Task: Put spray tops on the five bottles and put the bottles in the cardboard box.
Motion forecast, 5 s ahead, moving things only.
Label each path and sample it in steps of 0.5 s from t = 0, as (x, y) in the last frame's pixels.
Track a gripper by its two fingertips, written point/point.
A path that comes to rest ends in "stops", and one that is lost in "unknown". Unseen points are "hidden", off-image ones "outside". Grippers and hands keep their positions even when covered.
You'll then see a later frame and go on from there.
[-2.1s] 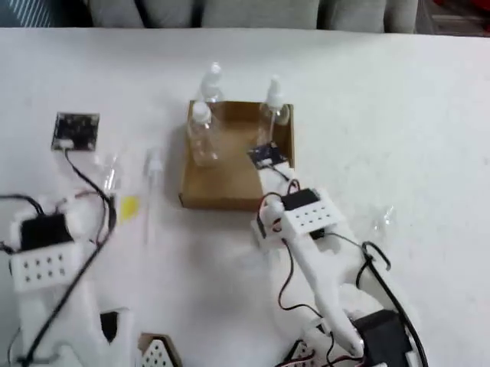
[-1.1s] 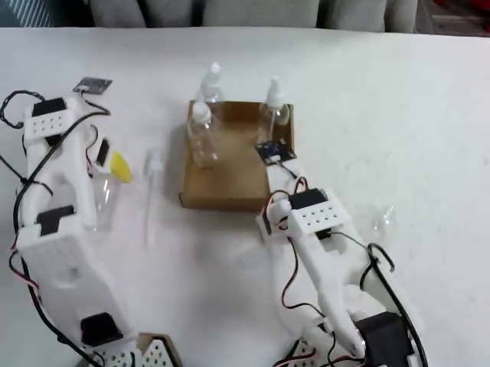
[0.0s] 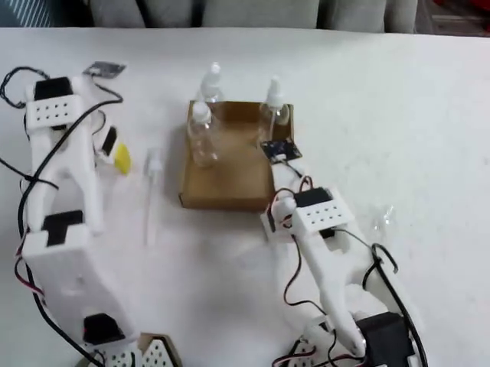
clear plastic bottle: (106, 193) (138, 192) (160, 201) (181, 197) (185, 201) stops
white spray top with tube: hidden hidden (310, 145) (308, 102) (247, 83) (220, 88) (204, 123) (192, 158) (191, 164) (191, 170) (187, 173)
left gripper: (96, 168)/(126, 174) (132, 169)/(165, 175) (156, 170)/(196, 176) (178, 165)/(219, 181) (182, 169)/(222, 187) (181, 170)/(222, 188) (181, 170)/(222, 188) (180, 171)/(222, 189) stops
right gripper: (276, 229)/(290, 225) (292, 206)/(307, 202) (297, 142)/(320, 141) (298, 80)/(332, 77) (236, 57)/(274, 50) (208, 59)/(244, 51) (191, 101)/(222, 91) (181, 140)/(207, 129) (200, 136)/(219, 129) (220, 132)/(230, 129) (211, 139)/(219, 137)

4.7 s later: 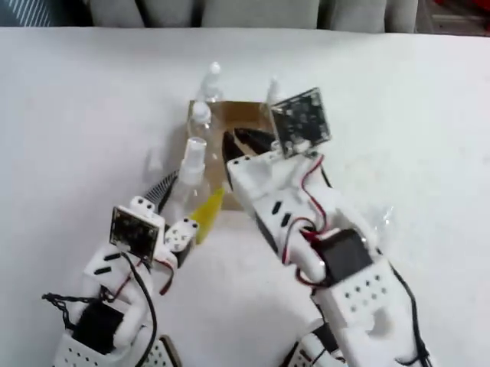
clear plastic bottle: (185, 203) (185, 203) (188, 198) (187, 177) (192, 155) (203, 133) (215, 124) (225, 143) (225, 154) (219, 151) (200, 154)
white spray top with tube: (191, 173) (185, 174) (187, 171) (179, 162) (183, 139) (195, 107) (208, 91) (217, 107) (216, 120) (204, 122) (193, 131)
left gripper: (179, 171)/(223, 189) (175, 171)/(217, 191) (174, 167)/(223, 180) (157, 154)/(213, 162) (161, 133)/(217, 140) (179, 107)/(229, 114) (196, 97)/(240, 102) (204, 117)/(250, 121) (204, 129)/(250, 134) (190, 125)/(240, 128) (179, 125)/(228, 131)
right gripper: (227, 131)/(235, 128) (200, 145)/(207, 142) (247, 154)/(254, 151) (313, 189)/(321, 190) (324, 198)/(332, 199) (298, 190)/(306, 189) (235, 198)/(242, 195) (222, 192)/(228, 188) (225, 195)/(232, 190) (231, 200)/(238, 197) (268, 196)/(274, 193)

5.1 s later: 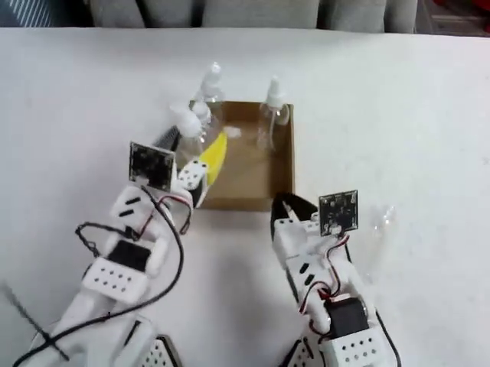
clear plastic bottle: (196, 154) (197, 157) (197, 160) (197, 163) (197, 166) (197, 167) stops
white spray top with tube: (191, 133) (192, 137) (193, 141) (193, 144) (193, 147) (194, 149) stops
left gripper: (177, 125)/(225, 131) (179, 131)/(224, 137) (181, 136)/(223, 143) (182, 140)/(222, 147) (181, 142)/(221, 149) (182, 144)/(223, 153) (182, 146)/(223, 156) (177, 155)/(219, 166) (163, 173)/(211, 185) (147, 182)/(192, 193) (135, 203)/(169, 209)
right gripper: (276, 194)/(283, 192) (276, 194)/(283, 192) (276, 194)/(283, 192) (276, 194)/(283, 192) (276, 194)/(283, 192) (276, 194)/(283, 192) (276, 194)/(283, 192) (278, 194)/(285, 192) (285, 193)/(292, 192) (303, 190)/(311, 190) (347, 183)/(355, 185)

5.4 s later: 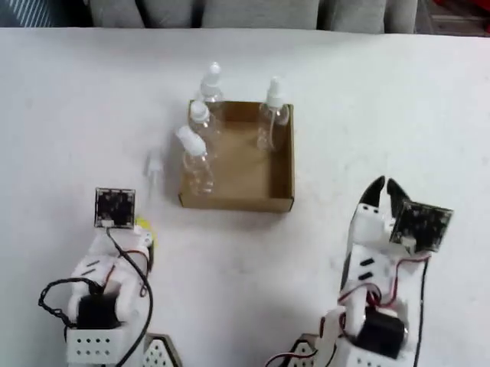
right gripper: (383, 176)/(390, 178) (387, 185)/(397, 189) (391, 195)/(404, 199) (392, 204)/(410, 210) (382, 211)/(407, 219) (369, 218)/(397, 225) (363, 222)/(391, 229) (360, 223)/(388, 230) (380, 218)/(408, 226) (394, 223)/(419, 233) (402, 230)/(426, 241)

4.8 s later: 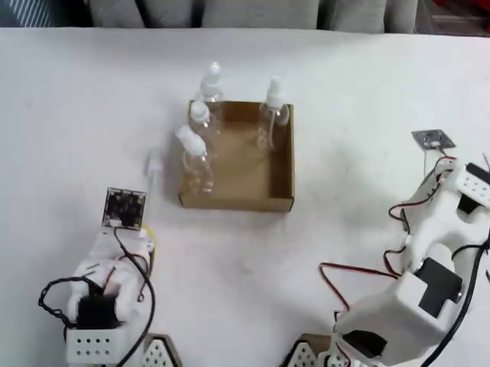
left gripper: (131, 219)/(144, 226) (131, 219)/(144, 226) (131, 219)/(144, 226) (131, 219)/(144, 226) (131, 219)/(144, 226) (131, 219)/(144, 226) (131, 219)/(144, 226) (131, 219)/(144, 226) (130, 219)/(143, 225) (122, 210)/(136, 214) (114, 182)/(130, 185)
right gripper: (401, 228)/(425, 239) (404, 234)/(428, 244) (407, 239)/(430, 250) (404, 236)/(428, 247) (401, 234)/(425, 245) (397, 233)/(421, 244) (395, 233)/(419, 244) (396, 232)/(420, 243) (394, 238)/(420, 249) (387, 246)/(415, 257) (369, 248)/(398, 258)

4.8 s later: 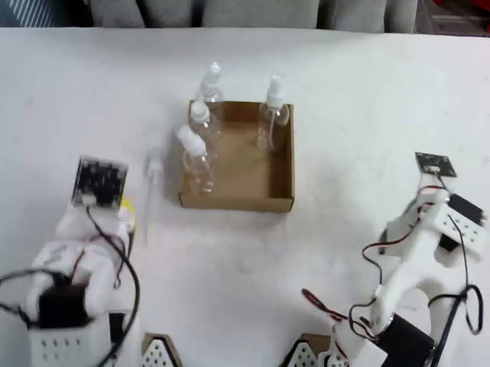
clear plastic bottle: hidden hidden hidden hidden hidden hidden hidden hidden hidden (325, 161) (300, 171)
left gripper: (111, 196)/(126, 200) (119, 161)/(136, 163) (148, 150)/(166, 153) (149, 161)/(172, 164) (148, 170)/(171, 174) (150, 171)/(173, 175) (150, 169)/(165, 172) (145, 165)/(159, 168) (127, 152)/(143, 154) (95, 125)/(112, 126) (124, 80)/(150, 79)
right gripper: (381, 248)/(409, 258) (351, 249)/(381, 257) (348, 247)/(378, 255) (348, 247)/(378, 255) (348, 247)/(378, 255) (348, 247)/(378, 255) (350, 243)/(381, 250) (363, 208)/(398, 214) (358, 153)/(400, 155) (308, 145)/(354, 139) (275, 157)/(319, 147)

